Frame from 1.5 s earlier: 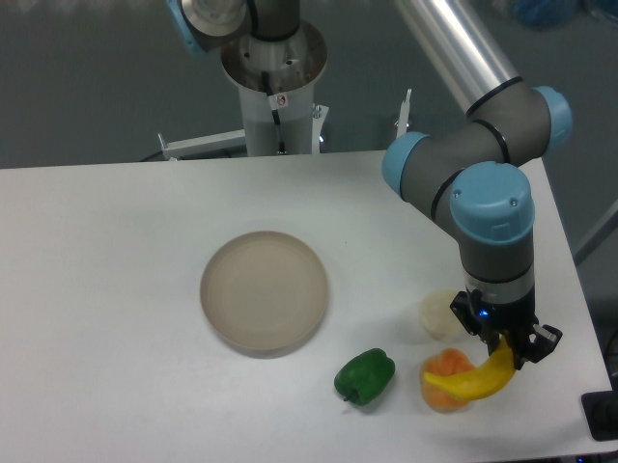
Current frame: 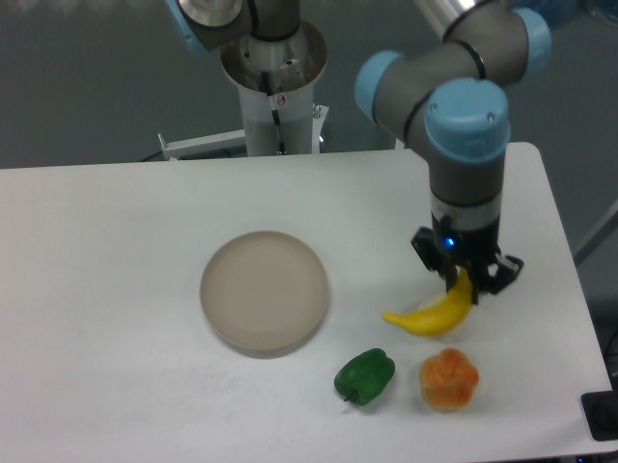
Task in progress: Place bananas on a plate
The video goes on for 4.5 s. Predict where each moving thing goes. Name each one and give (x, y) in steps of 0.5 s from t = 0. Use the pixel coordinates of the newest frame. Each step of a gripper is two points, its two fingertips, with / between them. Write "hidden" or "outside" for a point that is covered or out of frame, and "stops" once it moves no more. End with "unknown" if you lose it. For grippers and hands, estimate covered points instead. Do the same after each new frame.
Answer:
yellow banana: (443, 313) (349, 274) (291, 299) (271, 311) (270, 310) (268, 310) (271, 309) (271, 309) (273, 312) (273, 314)
gripper: (475, 299)/(451, 289) (397, 262)/(376, 251) (317, 281)/(296, 275) (296, 293)/(276, 288) (288, 298)/(269, 292) (288, 298)/(270, 292) (295, 296)/(277, 289) (295, 297)/(277, 289) (297, 298)/(275, 289) (322, 301)/(276, 283)

